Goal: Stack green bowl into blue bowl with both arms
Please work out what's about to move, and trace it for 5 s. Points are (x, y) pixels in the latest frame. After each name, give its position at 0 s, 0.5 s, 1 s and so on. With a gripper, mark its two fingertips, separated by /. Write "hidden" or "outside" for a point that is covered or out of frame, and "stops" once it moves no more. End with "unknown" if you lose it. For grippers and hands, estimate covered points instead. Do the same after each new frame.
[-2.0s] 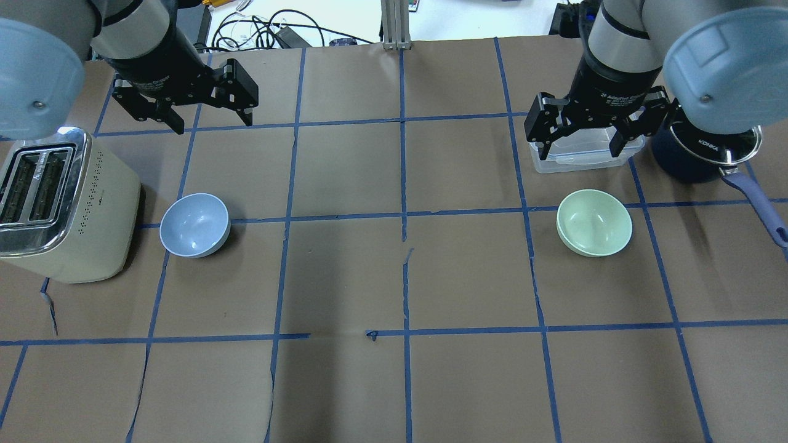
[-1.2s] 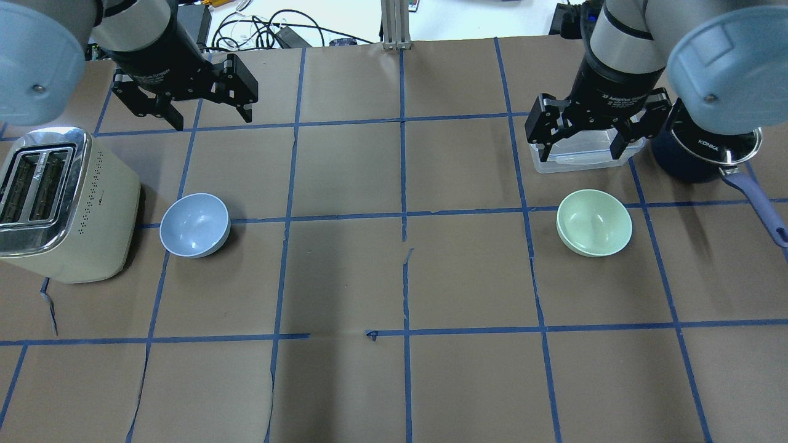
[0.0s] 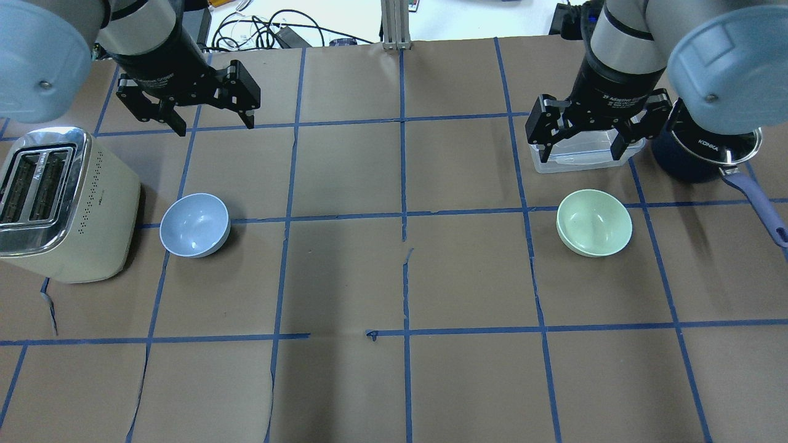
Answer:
blue bowl: (195, 225) (195, 225) (195, 225) (195, 225) (195, 225) (195, 225) (196, 225) (206, 218) (232, 199) (297, 189) (341, 187)
robot's left gripper: (183, 132)/(247, 125) (177, 133)/(240, 127) (132, 155)/(190, 151) (127, 177)/(178, 177) (135, 204)/(179, 205) (148, 220)/(183, 220) (153, 231)/(183, 230) (174, 232)/(181, 232) (196, 211)/(198, 211) (268, 190)/(270, 190) (345, 211)/(347, 211)
robot's right gripper: (544, 158)/(609, 156) (545, 158)/(610, 156) (547, 158)/(612, 155) (558, 153)/(623, 153) (557, 150)/(619, 150) (545, 171)/(601, 171) (541, 202)/(591, 201) (539, 220)/(586, 217) (538, 223)/(583, 217) (547, 232)/(589, 225) (568, 230)/(576, 228)

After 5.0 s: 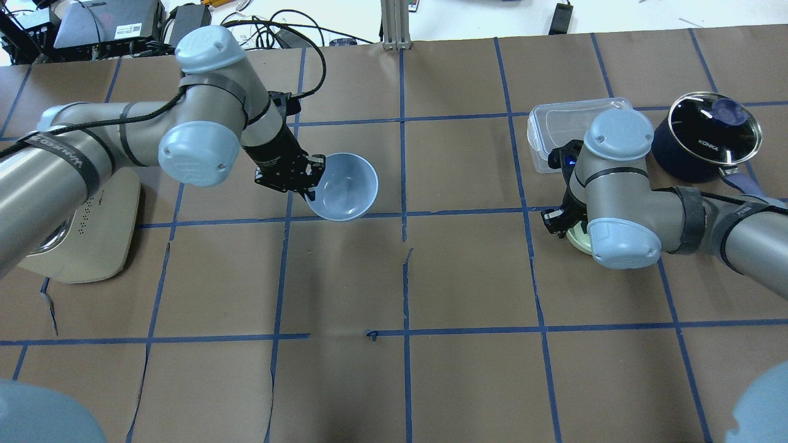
blue bowl: (341, 187) (389, 213) (410, 224) stops
green bowl: (602, 223) (620, 204) (607, 193) (570, 187) (529, 186) (480, 195) (430, 205) (412, 212) (409, 215) stops
robot's left gripper: (350, 214)/(352, 214) (379, 231)/(382, 230) (370, 221)/(385, 218) (305, 158)/(353, 152) (199, 118)/(258, 117) (173, 123)/(236, 122) (177, 128)/(239, 122) (182, 134)/(244, 126) (184, 137)/(246, 130) stops
robot's right gripper: (569, 229)/(576, 228) (581, 212)/(584, 211) (587, 187)/(590, 187) (548, 173)/(551, 173) (483, 175)/(486, 176) (430, 183)/(433, 184) (402, 193)/(405, 195) (389, 198)/(391, 200) (386, 201)/(388, 203) (387, 200)/(390, 203) (379, 190)/(400, 206)

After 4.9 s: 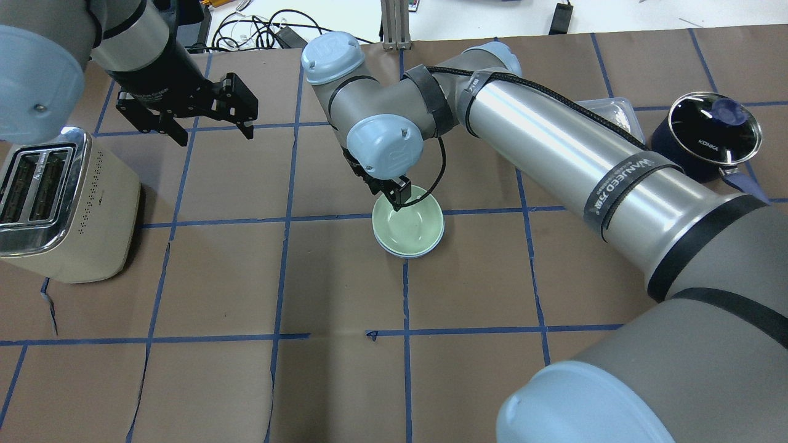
robot's right gripper: (380, 193)/(398, 206) (382, 168)/(410, 186) (412, 147)/(457, 162) (452, 122)/(508, 125) (502, 116)/(561, 115) (548, 141)/(609, 143) (552, 127)/(616, 134) (557, 138)/(624, 146) (562, 159)/(632, 164) stops

